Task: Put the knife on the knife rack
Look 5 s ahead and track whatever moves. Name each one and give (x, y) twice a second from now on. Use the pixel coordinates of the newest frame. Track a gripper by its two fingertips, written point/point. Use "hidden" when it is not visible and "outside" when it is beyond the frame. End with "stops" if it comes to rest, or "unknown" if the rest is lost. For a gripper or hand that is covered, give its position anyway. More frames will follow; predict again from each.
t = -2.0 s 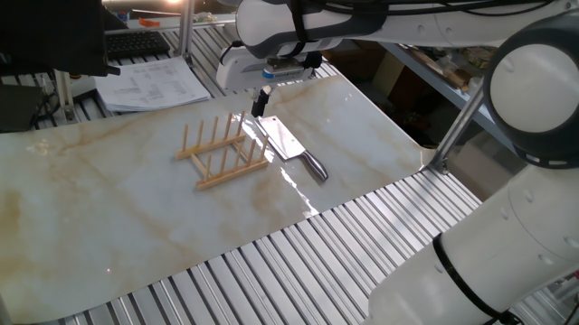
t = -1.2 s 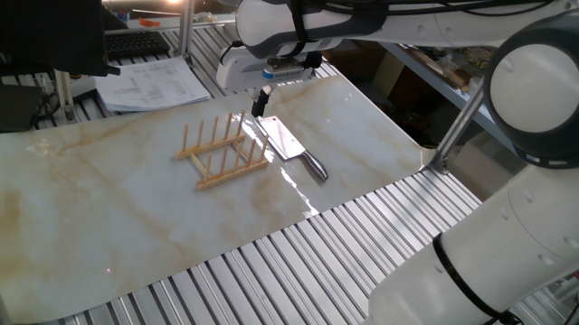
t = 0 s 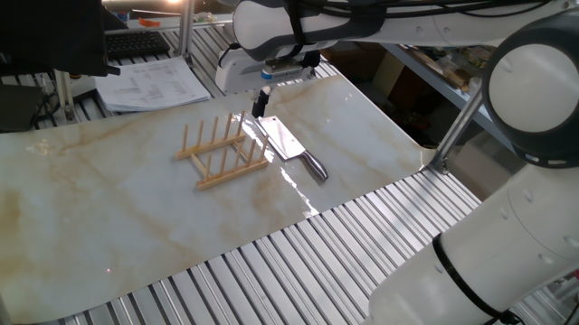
gripper: (258, 116)/(258, 116) (258, 116)/(258, 116) (258, 116)/(258, 116) (258, 116)/(258, 116) (260, 116)/(260, 116) (260, 117)/(260, 117) (265, 121)/(265, 121) (275, 124)/(275, 124) (281, 122)/(281, 122) (282, 128)/(282, 128) (282, 129)/(282, 129)

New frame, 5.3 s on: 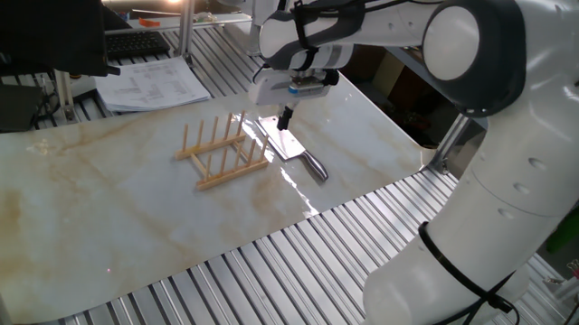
gripper: (282, 129)/(282, 129) (284, 131)/(284, 131) (290, 133)/(290, 133) (301, 135)/(301, 135) (304, 137)/(304, 137) (305, 137)/(305, 137) (310, 139)/(310, 139) (320, 139)/(320, 139) (318, 142)/(318, 142) (313, 145)/(313, 145) (312, 146)/(312, 146)

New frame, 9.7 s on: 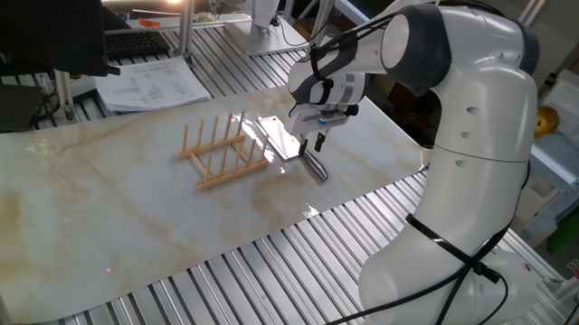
gripper: (308, 154)/(308, 154) (308, 154)/(308, 154) (319, 151)/(297, 157) (319, 152)/(297, 159) stops

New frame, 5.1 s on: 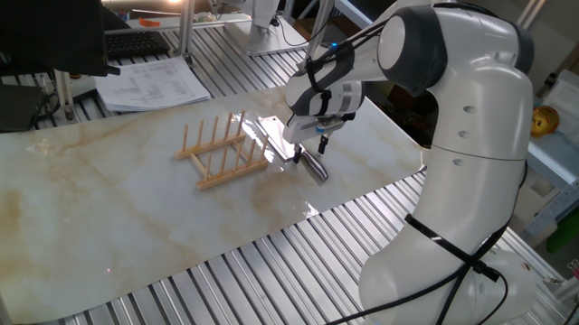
steel cleaver knife: (290, 146) (290, 146) (290, 146) (291, 146) (291, 146) (292, 145) (292, 144) (293, 141) (294, 134) (295, 121) (293, 111)
gripper: (318, 155)/(297, 163) (317, 155)/(296, 163) (317, 155)/(296, 163) (317, 155)/(296, 163) (317, 155)/(296, 163) (317, 155)/(296, 163) (309, 158)/(305, 160) (311, 152)/(306, 153) (313, 142)/(308, 144) (315, 129)/(309, 132) (313, 119)/(307, 122)

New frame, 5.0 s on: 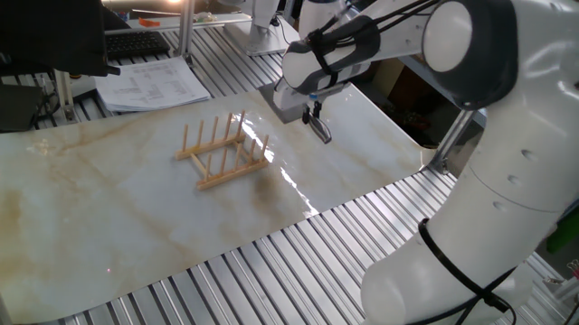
steel cleaver knife: (293, 111) (292, 110) (289, 106) (287, 104) (285, 104) (283, 103) (279, 101) (276, 102) (275, 105) (274, 109) (271, 108)
gripper: (313, 119)/(307, 122) (313, 118)/(306, 121) (308, 112)/(302, 114) (307, 112)/(301, 114) (306, 112)/(300, 114) (304, 110)/(298, 113) (300, 108)/(293, 111) (298, 108)/(291, 111) (296, 111)/(289, 114) (294, 112)/(288, 116) (291, 113)/(285, 116)

